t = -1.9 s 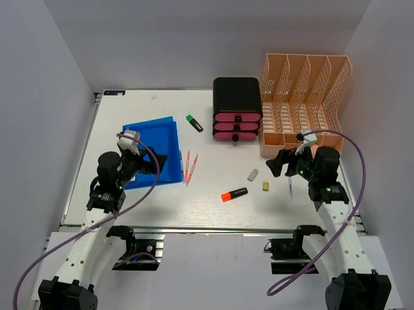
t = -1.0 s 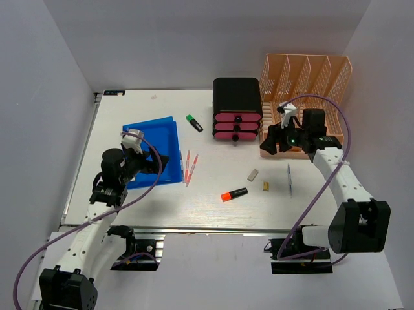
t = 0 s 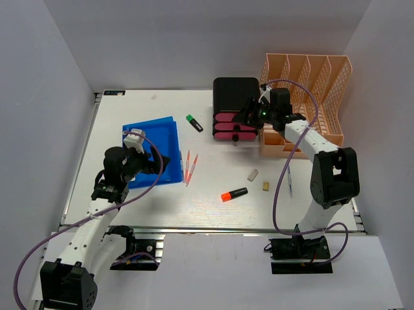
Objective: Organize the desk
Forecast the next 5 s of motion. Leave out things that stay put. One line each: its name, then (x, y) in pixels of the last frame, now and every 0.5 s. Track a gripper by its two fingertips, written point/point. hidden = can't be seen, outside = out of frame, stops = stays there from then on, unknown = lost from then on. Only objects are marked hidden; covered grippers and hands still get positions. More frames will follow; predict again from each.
pink pen: (187, 166) (187, 166) (187, 166) (187, 166) (187, 166) (187, 166) (187, 166) (187, 166) (187, 166) (187, 166) (194, 157)
robot's left gripper: (151, 154)/(169, 158) (151, 154)/(169, 158) (151, 154)/(169, 158) (152, 154)/(170, 158) (153, 154)/(170, 158) (161, 160)/(170, 161) (187, 149)/(192, 150) (186, 156)/(193, 157) (185, 159)/(192, 160) (186, 159)/(189, 159) (194, 147)/(195, 147)
robot's right gripper: (233, 119)/(241, 122) (234, 117)/(241, 121) (234, 119)/(239, 122) (236, 125)/(240, 128) (234, 131)/(244, 136) (233, 143)/(245, 144) (245, 158)/(245, 158) (249, 160)/(252, 157) (253, 158)/(255, 156) (255, 156)/(257, 154) (254, 158)/(261, 152)

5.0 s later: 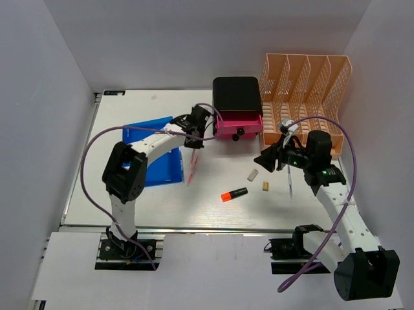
pink pen: (194, 157) hidden hidden hidden hidden (242, 121) stops
pink pen: (193, 170) (193, 170) (193, 170) (193, 170) (193, 170) (193, 170) (193, 170) (193, 170) (193, 170) (195, 169) (204, 168)
robot's left gripper: (194, 147)/(195, 147) (222, 100)/(222, 101) (247, 106)/(248, 107) (248, 107)/(248, 108) (244, 107)/(248, 115) (232, 110)/(232, 110) (168, 160)/(182, 163) (147, 157)/(158, 157) (138, 156)/(151, 155) (139, 156)/(152, 156) (146, 158)/(159, 158)
robot's right gripper: (254, 158)/(261, 152) (258, 156)/(258, 156) (262, 154)/(262, 154) (263, 153)/(263, 153) (265, 153)/(265, 153) (259, 161)/(264, 154) (224, 177)/(228, 166) (197, 168)/(205, 161) (191, 171)/(200, 167) (194, 168)/(201, 165) (203, 166)/(203, 166)

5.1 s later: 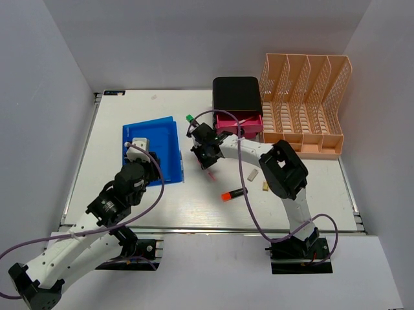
pink pen: (206, 168) (219, 142) (232, 117) (237, 113) stops
light blue pen: (182, 166) (182, 166) (182, 166) (182, 166) (182, 166) (182, 166) (182, 166) (182, 166) (182, 166) (184, 166) (191, 166)
robot's left gripper: (147, 158)/(159, 158) (156, 160)/(168, 162) (162, 165)/(173, 168) (162, 165)/(173, 168) (162, 165)/(173, 168) (168, 167)/(176, 169) (190, 160)/(194, 161) (181, 160)/(190, 161) (176, 163)/(184, 164) (182, 162)/(188, 163) (187, 163)/(191, 164)
robot's right gripper: (204, 167)/(204, 167) (199, 138)/(199, 138) (231, 116)/(231, 116) (236, 111)/(236, 111) (236, 116)/(237, 110) (239, 115)/(239, 115) (237, 160)/(239, 157) (245, 155)/(248, 151) (249, 153)/(251, 149) (251, 152)/(254, 148) (253, 152)/(256, 148)

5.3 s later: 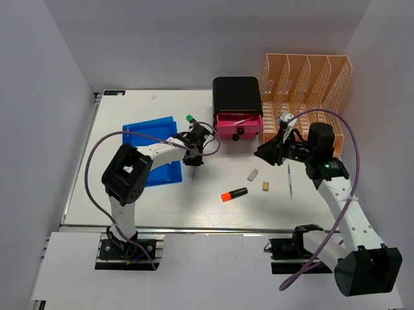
light blue pen: (195, 165) (196, 163) hidden hidden (238, 118) stops
robot's left gripper: (195, 166)/(196, 166) (197, 163)/(197, 163) (219, 123)/(220, 124) (236, 105)/(237, 105) (239, 108)/(241, 110) (239, 107)/(244, 112) (188, 125)/(196, 128) (173, 162)/(187, 168) (170, 160)/(185, 167) stops
robot's right gripper: (254, 152)/(257, 148) (257, 152)/(259, 148) (260, 150)/(263, 146) (264, 148)/(267, 144) (268, 146)/(271, 143) (270, 146)/(274, 143) (263, 157)/(268, 149) (264, 169)/(267, 163) (284, 169)/(292, 165) (289, 175)/(297, 172) (289, 177)/(295, 175)

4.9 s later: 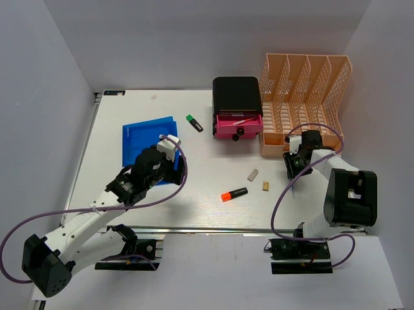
light blue pen: (292, 181) (293, 179) (288, 167) (271, 136) (251, 112) (241, 113) (241, 122) (241, 123) (241, 123) hidden hidden
robot's left gripper: (169, 162)/(186, 169) (169, 163)/(186, 170) (170, 165)/(187, 173) (172, 166)/(188, 175) (173, 167)/(189, 176) stops
robot's right gripper: (289, 177)/(296, 175) (290, 175)/(293, 174) (287, 177)/(288, 177) (267, 131)/(268, 130) (236, 108)/(236, 107) (235, 110)/(235, 108) (236, 117)/(237, 115) (244, 138)/(244, 138) (251, 133)/(251, 133) (249, 123)/(249, 123) (246, 118)/(246, 118)

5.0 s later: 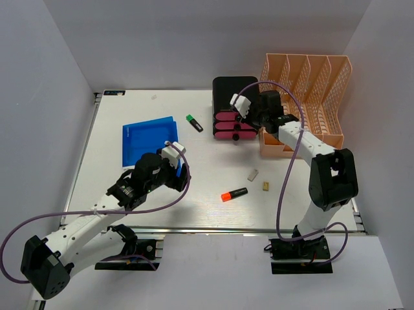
robot's left gripper: (175, 166)/(190, 176) (176, 167)/(191, 177) (175, 167)/(190, 177) (175, 167)/(190, 177) (175, 167)/(190, 177) (175, 167)/(190, 177) (175, 167)/(190, 177) (175, 167)/(190, 177) (175, 167)/(190, 177) (175, 167)/(190, 177) (196, 175)/(207, 185)
robot's right gripper: (246, 118)/(246, 118) (244, 127)/(254, 115) (236, 141)/(246, 138) (234, 136)/(241, 137) (233, 130)/(239, 132) (234, 127)/(241, 129) (236, 131)/(241, 132) (239, 139)/(244, 140) (238, 140)/(244, 141) (235, 141)/(245, 141) (240, 157)/(240, 157)

